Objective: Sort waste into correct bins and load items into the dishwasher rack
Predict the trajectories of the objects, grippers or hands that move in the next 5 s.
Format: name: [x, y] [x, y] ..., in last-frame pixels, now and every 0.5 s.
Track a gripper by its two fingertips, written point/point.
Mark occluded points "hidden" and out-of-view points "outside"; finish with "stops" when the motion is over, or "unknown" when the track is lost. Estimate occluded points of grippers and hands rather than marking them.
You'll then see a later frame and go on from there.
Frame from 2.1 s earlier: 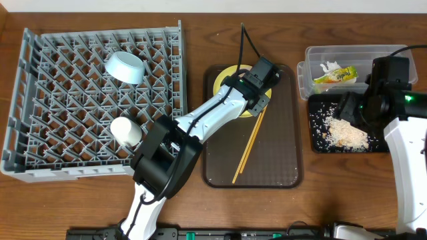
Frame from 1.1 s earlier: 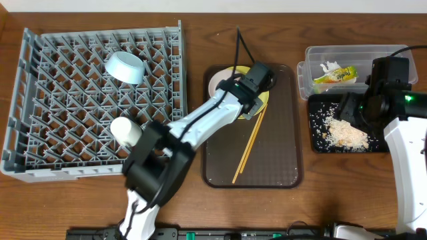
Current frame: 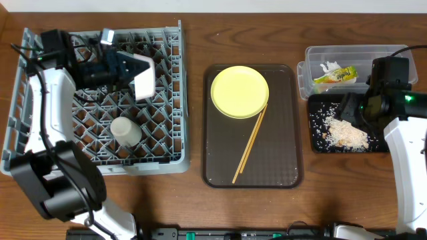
pink bowl: [144, 77] [127, 87] [128, 88] [126, 93] [123, 101] stops
left gripper: [149, 63]/[149, 67] [130, 71]/[130, 74] [128, 70]/[128, 74] [118, 77]/[118, 84] [105, 85]/[104, 97] [116, 74]/[114, 94] [184, 79]/[181, 101] [232, 113]/[233, 132] [240, 138]/[253, 146] [241, 138]/[252, 144] [244, 140]/[251, 144]

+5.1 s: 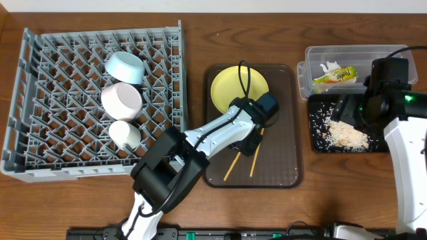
wooden chopstick: [243, 147] [240, 149] [237, 145] [204, 113] [179, 102] [171, 112] stops
wooden chopstick: [260, 141] [260, 141] [260, 141] [260, 141] [260, 141] [260, 141] [260, 141] [260, 141] [233, 121] [206, 102] [179, 83]
left gripper: [244, 140]/[250, 143] [243, 140]/[248, 143] [240, 137]/[244, 139] [204, 107]/[208, 108] [176, 90]/[181, 90] [168, 92]/[184, 93] [218, 122]/[231, 125] [254, 143]/[266, 148] [228, 124]/[237, 127] [202, 105]/[209, 107] [176, 85]/[181, 86]

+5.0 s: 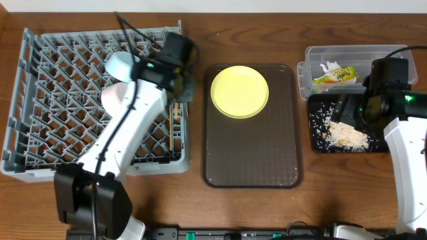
wooden chopstick: [179, 83] [177, 90] [178, 93] stops
yellow plate: [240, 92] [240, 92] [240, 92] [240, 92] [240, 92] [232, 97] [206, 79] [184, 66] [176, 74] [175, 83] [175, 85]
left gripper: [176, 85]/[181, 86] [174, 89]/[179, 90] [206, 92]/[216, 99] [239, 103]/[252, 115] [246, 110]/[255, 121] [246, 113]/[250, 118] [220, 84]/[222, 88] [197, 60]/[196, 65] [182, 62]/[182, 66] [172, 59]/[175, 71] [151, 76]/[154, 97]
right gripper: [341, 95]/[332, 119] [341, 95]/[332, 119] [341, 95]/[332, 119] [341, 95]/[332, 119] [341, 95]/[332, 119] [341, 95]/[332, 119] [341, 95]/[332, 119] [341, 95]/[332, 119] [341, 95]/[332, 119] [337, 86]/[329, 109] [322, 87]/[318, 112]

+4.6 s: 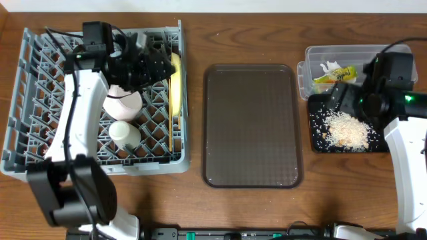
left gripper: [170, 59]/[173, 72] [146, 81]/[149, 103] [116, 118]/[138, 123] [102, 140]/[131, 140] [100, 143]/[130, 143] [100, 143]/[130, 143] [100, 143]/[130, 143] [100, 143]/[130, 143] [101, 143]/[131, 143] [103, 143]/[133, 142] [106, 140]/[140, 138]
right gripper: [336, 83]/[328, 107] [319, 88]/[315, 113] [325, 105]/[320, 131] [330, 132]/[323, 157] [329, 138]/[324, 163] [324, 134]/[344, 147] [314, 135]/[355, 133] [311, 138]/[350, 135] stops

